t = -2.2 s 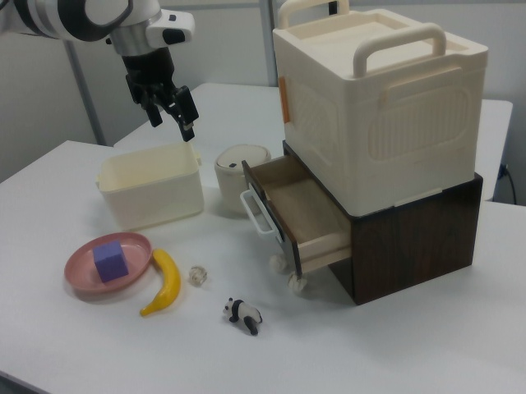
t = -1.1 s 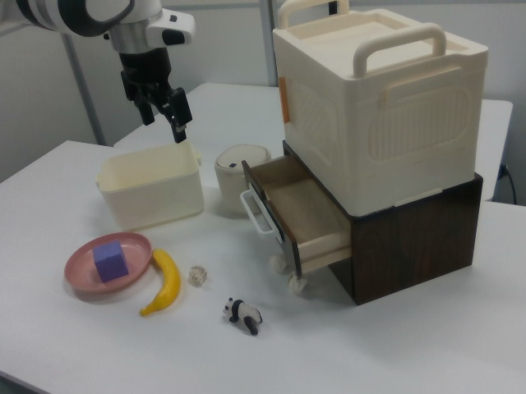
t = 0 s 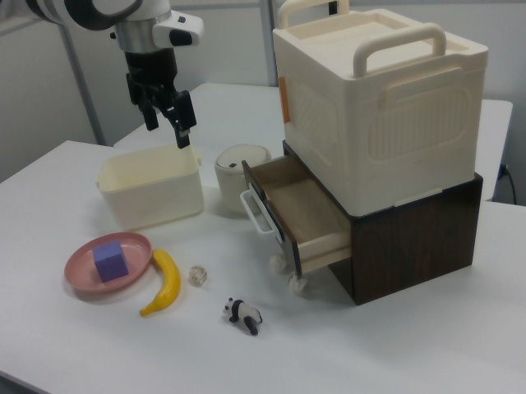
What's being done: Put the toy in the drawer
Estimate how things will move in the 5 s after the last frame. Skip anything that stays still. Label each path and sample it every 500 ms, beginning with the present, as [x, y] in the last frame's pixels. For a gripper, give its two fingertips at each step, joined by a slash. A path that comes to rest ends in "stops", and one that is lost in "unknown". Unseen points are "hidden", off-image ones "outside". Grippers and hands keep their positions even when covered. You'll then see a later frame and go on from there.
gripper: [184, 147]/[156, 131] [214, 169]/[176, 157] [227, 201]/[174, 203] [239, 228]/[192, 243] [238, 260]/[196, 278] [248, 286]/[207, 304] [248, 303]/[218, 317] [244, 301]/[230, 307] [238, 305]/[237, 305] [256, 301]/[220, 314] [261, 321]/[215, 328]

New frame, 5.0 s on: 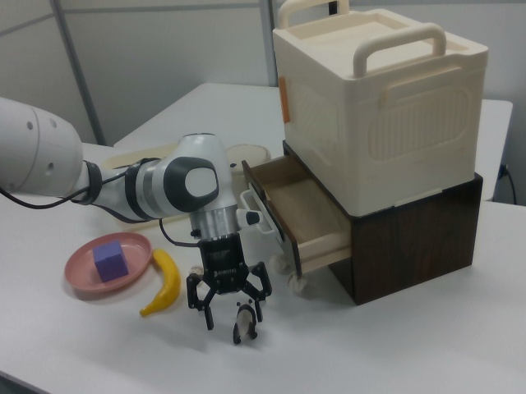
panda toy: [245, 321] [244, 321] [242, 320] [230, 273] [216, 225] [236, 188] [285, 172] [337, 210] stops
gripper: [260, 321]/[215, 329] [264, 313]/[222, 320] [251, 317]/[236, 320] [242, 304]/[227, 305] [215, 239]/[200, 239] [252, 181]/[240, 176] [286, 172]/[276, 165] [300, 178]/[269, 159] [289, 169]/[260, 148] [209, 144]/[186, 124] [180, 138]/[159, 121]

